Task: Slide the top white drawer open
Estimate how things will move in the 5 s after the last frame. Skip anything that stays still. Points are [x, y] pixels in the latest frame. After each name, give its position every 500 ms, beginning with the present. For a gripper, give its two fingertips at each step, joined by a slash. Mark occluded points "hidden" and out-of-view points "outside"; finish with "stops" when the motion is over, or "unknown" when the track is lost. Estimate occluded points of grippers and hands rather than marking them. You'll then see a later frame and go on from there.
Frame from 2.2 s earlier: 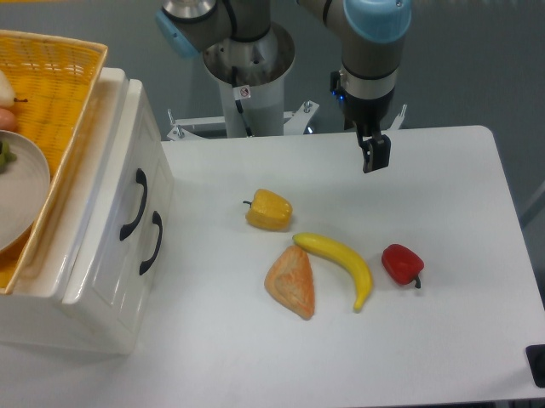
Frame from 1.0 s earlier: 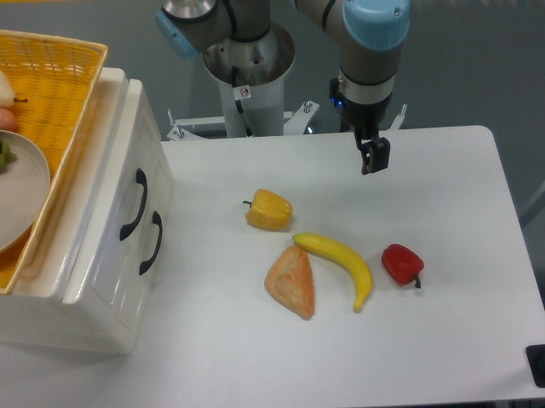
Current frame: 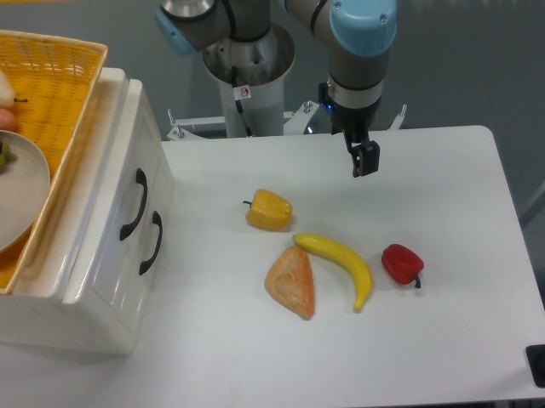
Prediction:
gripper: [357, 173]/[337, 134] [356, 171]/[330, 134] [354, 172]/[327, 135] [350, 170]/[315, 138] [324, 181]/[283, 156] [293, 193]/[247, 172] [277, 198]/[229, 182] [270, 203]/[221, 188] [249, 209]/[198, 194] [234, 210]/[182, 196] [209, 217]/[158, 202]

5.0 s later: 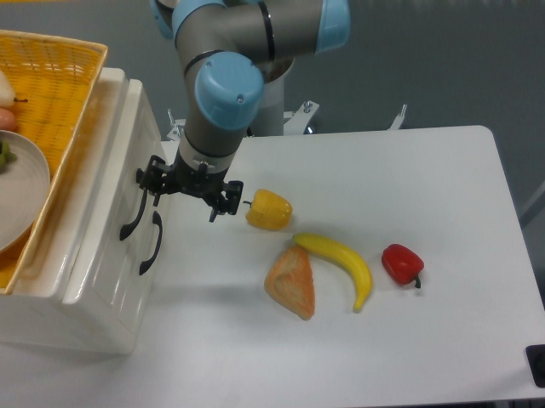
top white drawer: [45, 196] [45, 196] [45, 196] [45, 196] [45, 196] [44, 196] [43, 196] [43, 196] [46, 197] [49, 197] [56, 199]
gripper: [209, 217]/[158, 202] [199, 216]/[148, 205] [193, 213]/[142, 202] [194, 213]/[143, 202] [192, 214]/[140, 203] [188, 213]/[137, 202] [189, 213]/[138, 201] [189, 215]/[138, 203] [190, 216]/[140, 205] [194, 219]/[144, 208] [202, 220]/[152, 209]

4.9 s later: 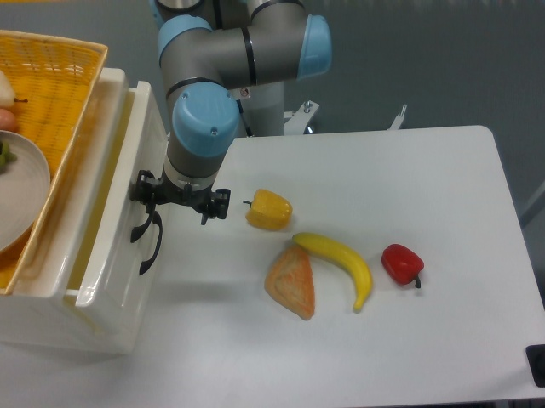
top white drawer: [55, 199] [65, 199] [73, 198] [79, 197] [84, 198] [90, 199] [98, 200] [110, 201] [121, 202] [129, 202] [141, 201]
gripper: [201, 220]/[151, 209] [211, 220]/[161, 209] [219, 221]/[169, 209] [224, 221]/[175, 208] [228, 221]/[179, 208] [233, 221]/[184, 209] [241, 221]/[191, 210] [256, 223]/[206, 213] [267, 225]/[217, 214] [273, 225]/[224, 214] [285, 222]/[235, 212]

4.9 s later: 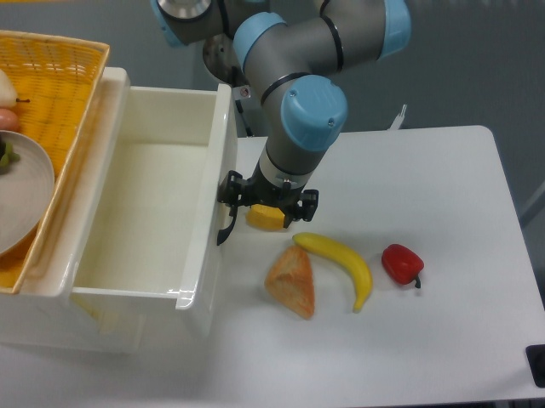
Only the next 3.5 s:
top white drawer: [139, 201] [149, 201] [156, 200] [157, 199] [157, 199] [151, 201] stops
gripper: [282, 223]/[233, 212] [292, 221]/[243, 211] [299, 221]/[249, 211] [302, 221]/[253, 210] [297, 219]/[249, 208] [290, 219]/[243, 208] [291, 217]/[243, 205] [310, 218]/[260, 208]

